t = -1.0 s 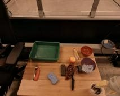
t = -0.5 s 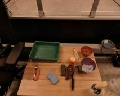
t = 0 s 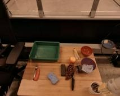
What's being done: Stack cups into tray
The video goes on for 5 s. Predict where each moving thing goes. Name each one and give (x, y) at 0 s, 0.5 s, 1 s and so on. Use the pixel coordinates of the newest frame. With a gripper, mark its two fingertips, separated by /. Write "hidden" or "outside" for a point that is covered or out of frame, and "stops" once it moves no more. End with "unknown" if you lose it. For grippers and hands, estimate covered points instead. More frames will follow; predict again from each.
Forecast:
white paper cup with dark contents: (95, 88) (93, 82) (90, 75) (84, 62) (75, 52) (74, 52) (71, 49) (62, 43) (57, 43) (56, 47) (54, 49)
robot's right gripper: (98, 91)/(101, 93) (98, 90)/(98, 91) (95, 78)/(95, 78) (89, 64)/(90, 64) (78, 55)/(78, 55) (78, 54)/(78, 55) (77, 53)/(77, 53) (66, 45)/(67, 45) (61, 44)/(62, 44) (59, 48)/(60, 48) (57, 49)/(58, 50)

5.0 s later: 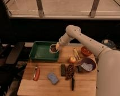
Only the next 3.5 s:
white paper cup with dark contents: (54, 49) (51, 52) (50, 51) (51, 52) (52, 52) (52, 52) (53, 52) (54, 52)
robot's right gripper: (57, 49)/(58, 50) (54, 52)/(55, 52) (53, 52)/(54, 51) (54, 52)/(55, 52) (55, 53)/(56, 53) (52, 53)/(59, 53) (50, 53)/(60, 52) (50, 50)/(61, 49)

